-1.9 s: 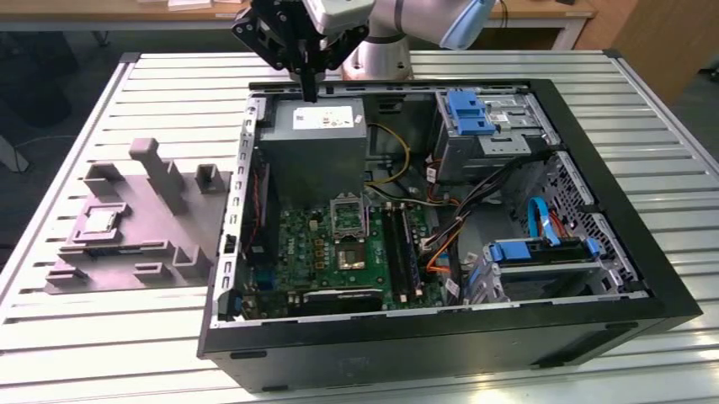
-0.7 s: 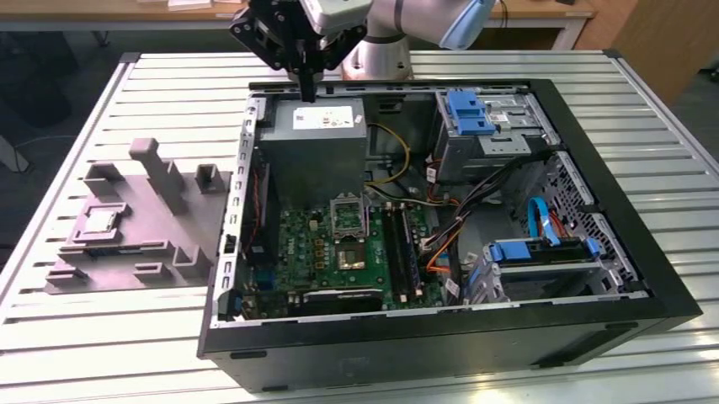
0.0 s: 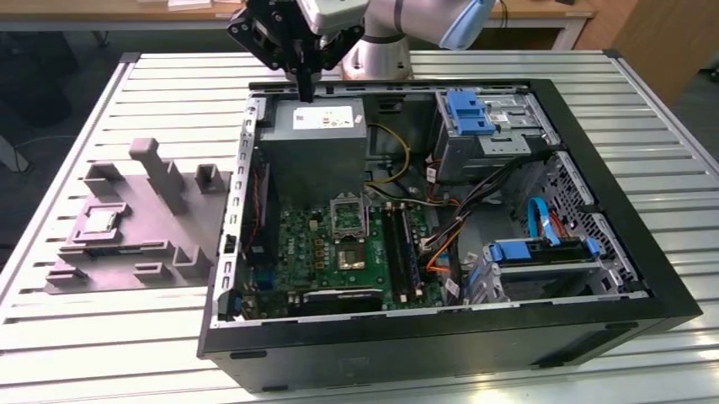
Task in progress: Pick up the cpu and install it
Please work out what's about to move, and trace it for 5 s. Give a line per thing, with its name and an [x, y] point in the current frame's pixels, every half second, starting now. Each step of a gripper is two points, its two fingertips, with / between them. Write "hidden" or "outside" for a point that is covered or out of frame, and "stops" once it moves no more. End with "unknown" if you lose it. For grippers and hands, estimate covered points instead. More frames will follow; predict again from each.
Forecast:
gripper: [309, 100]/[308, 100] [308, 100]/[308, 100] [307, 100]/[306, 100] [306, 100]/[305, 100] [304, 100]/[303, 101] [303, 101]/[302, 101] [301, 101]/[301, 101] [300, 101]/[299, 101] [297, 101]/[296, 101] stops

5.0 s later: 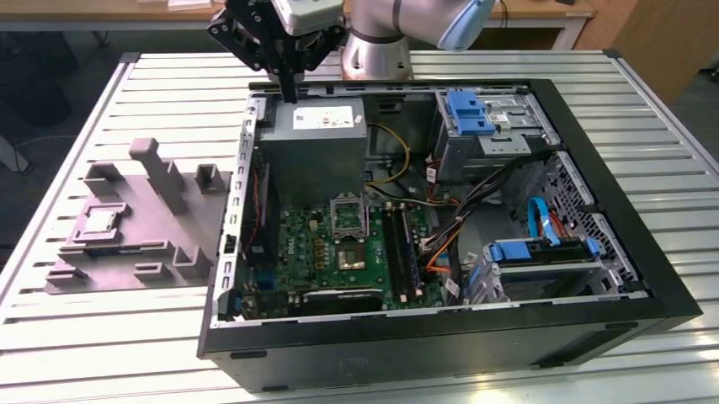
gripper: [293, 101]/[293, 101] [291, 101]/[291, 101] [289, 102]/[288, 102] [288, 102]/[288, 102] [287, 102]/[286, 102] [285, 102]/[285, 102] [284, 102]/[283, 102] stops

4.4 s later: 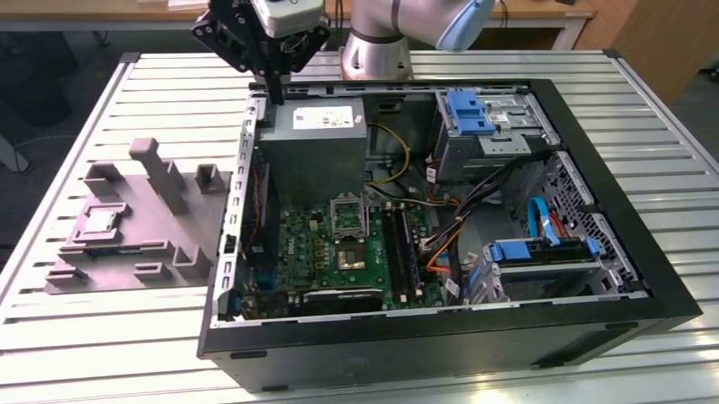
gripper: [280, 103]/[280, 103] [279, 103]/[279, 103] [278, 103]/[277, 103] [277, 103]/[276, 103] [275, 103]/[275, 103] [274, 103]/[274, 103] [273, 103]/[272, 103] [273, 103]/[272, 103] [272, 103]/[271, 103] [267, 104]/[266, 104] [261, 104]/[261, 104]

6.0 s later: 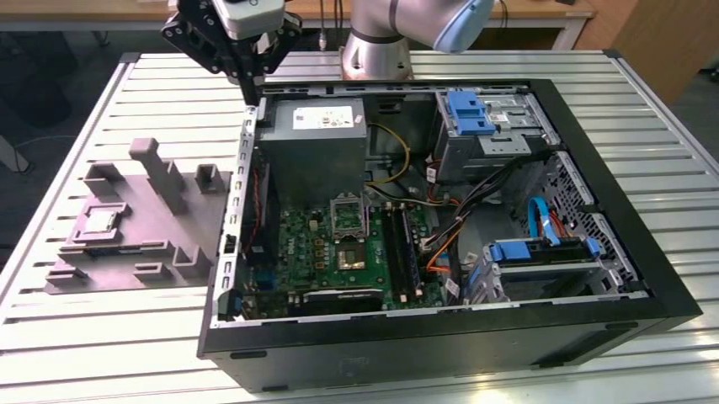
gripper: [256, 104]/[255, 104] [255, 105]/[254, 105] [253, 105]/[253, 105] [252, 105]/[252, 105] [251, 105]/[251, 105] [250, 105]/[250, 105] [249, 105]/[249, 105] [248, 105]/[247, 105] [246, 105]/[245, 105] stops

